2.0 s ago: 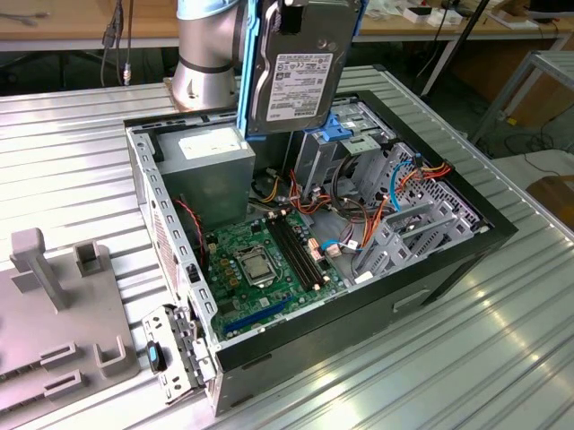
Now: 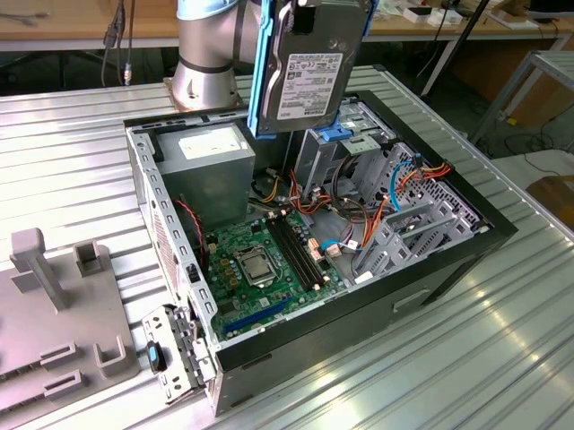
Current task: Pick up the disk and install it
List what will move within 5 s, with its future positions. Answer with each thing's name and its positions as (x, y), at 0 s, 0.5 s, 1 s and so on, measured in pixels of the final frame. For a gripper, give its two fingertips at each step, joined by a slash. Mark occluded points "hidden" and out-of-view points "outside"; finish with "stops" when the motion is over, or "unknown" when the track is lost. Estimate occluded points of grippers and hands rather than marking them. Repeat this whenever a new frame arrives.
hard disk in blue caddy: (309, 64) (316, 66) (323, 68) (330, 70) (337, 71) (342, 73) (348, 75) (353, 76) (358, 78) (364, 80) (371, 82)
gripper: (284, 19)/(297, 31) (300, 20)/(313, 32) (303, 20)/(316, 32) (307, 20)/(320, 33) (319, 28)/(332, 40) (326, 31)/(340, 44) (332, 32)/(346, 45) (337, 35)/(351, 48) (340, 36)/(355, 50) (347, 39)/(362, 52) (355, 42)/(371, 56)

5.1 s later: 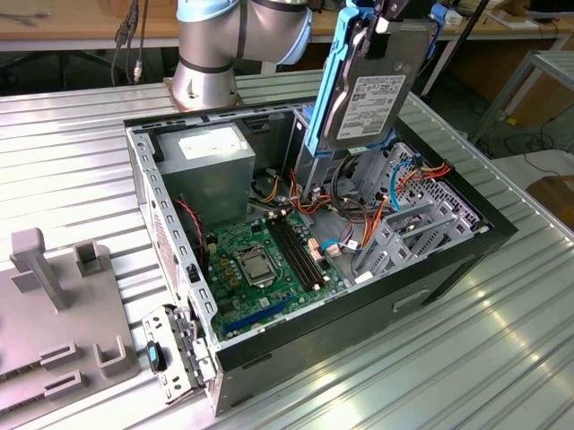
hard disk in blue caddy: (372, 82) (377, 84) (382, 85) (391, 87) (401, 90) (410, 95) (419, 100) (428, 105) (435, 108) (439, 110) (445, 113)
gripper: (356, 43)/(371, 56) (358, 44)/(374, 57) (364, 44)/(381, 58) (374, 47)/(391, 61) (388, 52)/(406, 65) (401, 58)/(419, 72) (409, 62)/(428, 76) (422, 68)/(441, 83) (428, 72)/(447, 87) (432, 73)/(452, 88) (438, 77)/(458, 91)

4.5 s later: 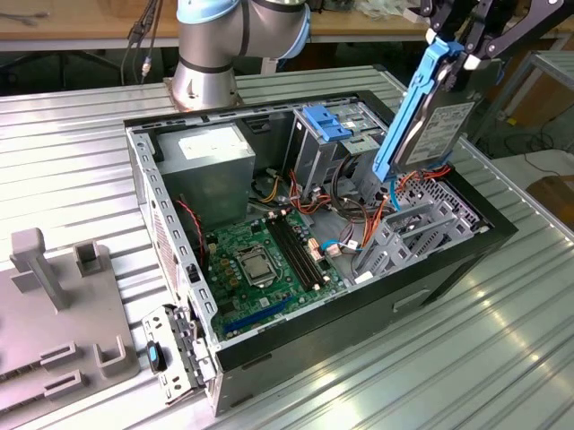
hard disk in blue caddy: (439, 110) (445, 113) (449, 116) (451, 121) (454, 125) (456, 130) (457, 135) (457, 143) (454, 151) (451, 158) (450, 164)
gripper: (432, 73)/(452, 88) (438, 77)/(458, 91) (447, 79)/(467, 94) (451, 84)/(470, 99) (453, 88)/(472, 104) (459, 97)/(478, 113) (459, 102)/(477, 118) (461, 109)/(480, 126) (458, 118)/(476, 135) (453, 125)/(470, 142) (454, 133)/(471, 150)

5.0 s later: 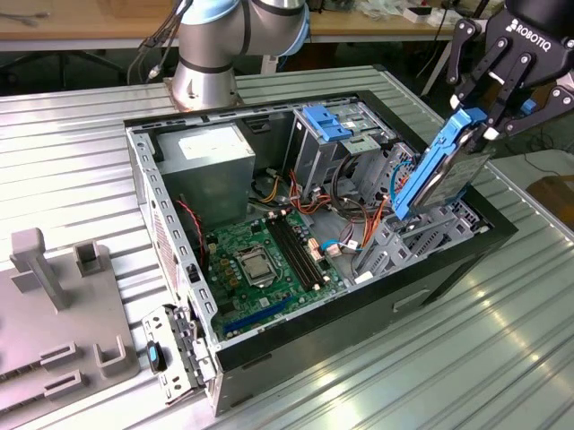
hard disk in blue caddy: (450, 164) (450, 168) (450, 171) (448, 173) (447, 176) (446, 177) (444, 179) (443, 181) (441, 184) (440, 186) (438, 189)
gripper: (454, 133)/(471, 150) (454, 138)/(471, 155) (452, 141)/(469, 158) (451, 144)/(468, 161) (450, 146)/(467, 163) (449, 148)/(466, 165) (448, 150)/(464, 167) (446, 152)/(462, 169) (444, 155)/(460, 172) (442, 158)/(458, 175) (440, 161)/(456, 178)

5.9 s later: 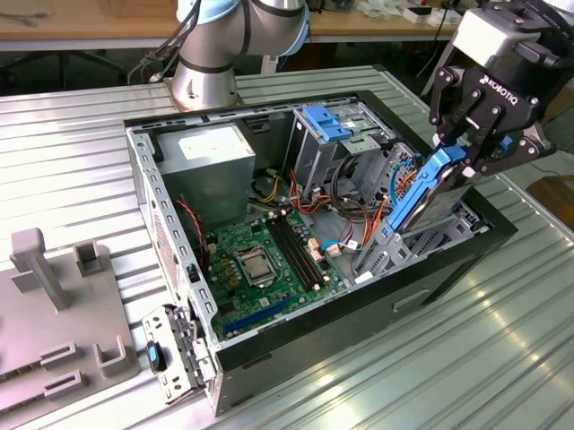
hard disk in blue caddy: (435, 193) (433, 196) (432, 198) (430, 200) (429, 202) (426, 205) (426, 206) (424, 208) (423, 210) (422, 212) (420, 215)
gripper: (437, 166)/(452, 183) (435, 169)/(450, 186) (433, 171)/(448, 188) (431, 174)/(446, 190) (429, 176)/(444, 193) (428, 179)/(442, 196) (426, 182)/(440, 198) (424, 184)/(439, 200) (422, 186)/(437, 203) (421, 189)/(435, 205) (419, 191)/(433, 208)

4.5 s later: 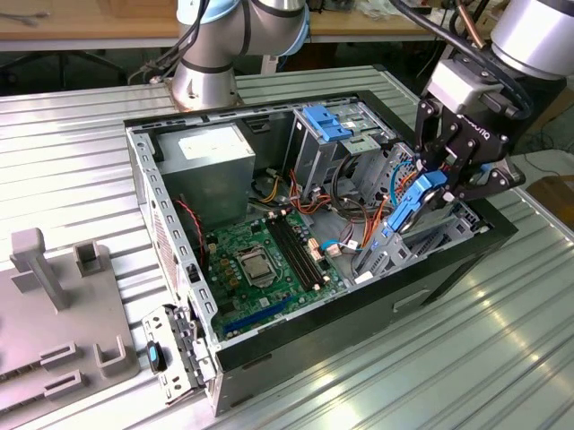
hard disk in blue caddy: (422, 212) (420, 215) (418, 217) (417, 219) (415, 221) (413, 223) (411, 226) (410, 227) stops
gripper: (421, 189)/(435, 205) (419, 191)/(433, 208) (417, 194)/(431, 210) (416, 196)/(429, 213) (414, 199)/(427, 215) (411, 202)/(425, 218) (409, 205)/(422, 221) (408, 208)/(420, 224) (406, 210)/(419, 226) stops

